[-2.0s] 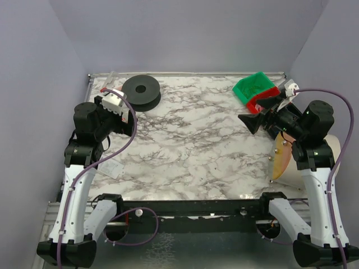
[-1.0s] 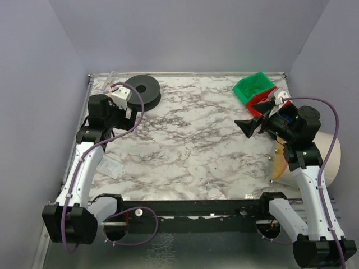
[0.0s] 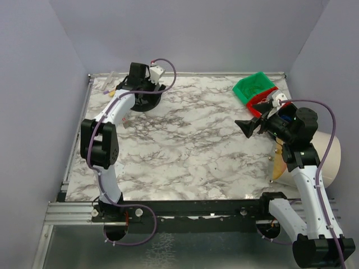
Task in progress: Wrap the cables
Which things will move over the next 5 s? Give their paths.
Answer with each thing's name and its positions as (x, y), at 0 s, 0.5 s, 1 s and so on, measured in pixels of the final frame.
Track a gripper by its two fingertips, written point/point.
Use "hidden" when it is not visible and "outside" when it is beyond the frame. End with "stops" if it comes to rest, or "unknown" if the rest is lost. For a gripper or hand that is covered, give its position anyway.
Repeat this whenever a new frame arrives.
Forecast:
black spool: (141, 93) (141, 93) (145, 101) (153, 116) (159, 122) stops
cream cylinder with orange face: (306, 159) (306, 159) (306, 159) (306, 159) (306, 159) (306, 159) (306, 159) (306, 159) (306, 159) (308, 157) (315, 162)
robot's left gripper: (141, 89)/(156, 99) (141, 89)/(155, 93) (145, 95)/(158, 99) (160, 120)/(172, 127) (168, 124)/(179, 135) (157, 117)/(169, 131) (150, 123)/(163, 137) (148, 121)/(161, 135) stops
robot's right gripper: (236, 119)/(252, 106) (239, 118)/(255, 105) (240, 117)/(256, 105) (252, 83)/(270, 82) (250, 72)/(266, 70) (240, 89)/(252, 77) (247, 99)/(259, 85) (254, 114)/(268, 101) (251, 135)/(263, 120) (265, 169)/(274, 151) (267, 168)/(276, 150)

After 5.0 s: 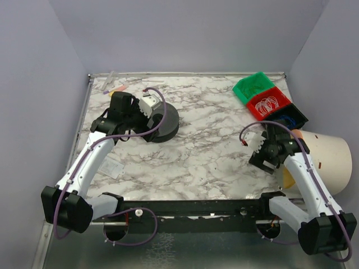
robot's right gripper: (266, 168)/(275, 150) (247, 95)/(263, 82) (243, 81)/(260, 72) (240, 91)/(256, 83) (242, 97)/(257, 89) (242, 93)/(257, 86) (243, 92)/(257, 85) (243, 94)/(255, 88) (243, 92)/(255, 87) (245, 92)/(255, 87) (246, 91)/(253, 89)

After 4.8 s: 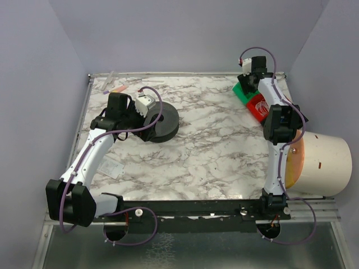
thin green cable: (254, 89) (254, 89) (254, 89) (232, 64) (215, 74) (208, 88) (207, 91) (207, 96) (208, 108) (208, 121) (207, 127)
robot's left gripper: (142, 122)/(156, 134) (142, 122)/(156, 134) (142, 123)/(156, 134) (141, 121)/(155, 133) (145, 92)/(160, 107) (172, 96)/(184, 114) (173, 93)/(187, 106) (172, 91)/(186, 104) (174, 93)/(182, 100) (172, 79)/(172, 79) (177, 72)/(177, 72)
robot's right gripper: (246, 91)/(254, 88) (246, 92)/(252, 89) (249, 91)/(249, 91) (239, 58)/(239, 58) (219, 72)/(219, 72) (210, 90)/(210, 90) (210, 90)/(210, 90) (210, 90)/(210, 90) (211, 92)/(211, 92) (217, 105)/(218, 104) (227, 126)/(236, 107)

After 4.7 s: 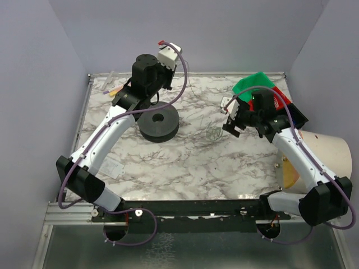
thin green cable: (209, 126) (205, 128) (202, 131) (198, 133) (195, 131) (191, 129) (183, 120) (182, 116) (182, 116) (182, 116) (180, 114)
robot's left gripper: (173, 71)/(173, 71) (170, 66)/(170, 66) (140, 60)/(140, 60) (92, 60)/(92, 60) (56, 70)/(56, 70) (78, 69)/(78, 69) (75, 41)/(75, 41) (67, 59)/(67, 59) (72, 68)/(72, 68) (75, 70)/(75, 70) (76, 71)/(76, 71)
robot's right gripper: (224, 127)/(230, 109) (224, 124)/(232, 105) (220, 136)/(228, 122) (221, 138)/(231, 127) (222, 140)/(229, 133) (220, 157)/(226, 143) (220, 129)/(229, 119) (225, 108)/(236, 105) (215, 131)/(221, 130) (214, 138)/(219, 137) (212, 128)/(218, 128)

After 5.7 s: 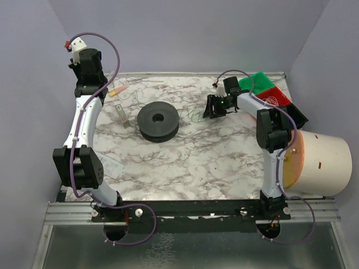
thin green cable: (171, 109) (166, 106) (165, 105) (165, 105) (165, 102) (166, 104) (170, 105) (177, 106) stops
robot's left gripper: (78, 73)/(78, 73) (79, 73)/(79, 73) (79, 73)/(79, 73) (80, 74)/(80, 74) (75, 72)/(75, 72) (66, 91)/(66, 91) (71, 92)/(71, 92) (73, 94)/(73, 94) (74, 95)/(74, 95) (74, 95)/(74, 95) (67, 97)/(67, 97)
robot's right gripper: (203, 117)/(210, 117) (193, 116)/(198, 118) (191, 113)/(195, 115) (193, 111)/(193, 111) (220, 84)/(220, 84) (218, 113)/(223, 107) (216, 112)/(225, 105) (223, 117)/(231, 113) (222, 118)/(229, 114) (221, 114)/(225, 112) (235, 101)/(235, 101)

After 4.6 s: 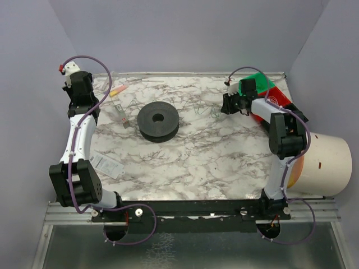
thin green cable: (177, 106) (177, 104) (182, 104) (187, 104) (190, 104) (191, 105) (191, 104) (192, 104) (192, 103) (193, 104) (195, 107)
robot's left gripper: (74, 95)/(74, 95) (59, 97)/(59, 97) (40, 99)/(40, 99) (73, 86)/(91, 82) (167, 76)/(183, 89) (215, 108)/(221, 123) (222, 104)/(229, 119) (216, 103)/(221, 112) (212, 110)/(212, 110) (198, 90)/(206, 100) (209, 92)/(219, 105)
robot's right gripper: (221, 111)/(224, 110) (245, 91)/(245, 91) (310, 62)/(310, 62) (287, 57)/(287, 57) (254, 76)/(254, 76) (253, 77)/(253, 77) (252, 79)/(252, 79) (253, 78)/(253, 78) (255, 78)/(255, 78) stops

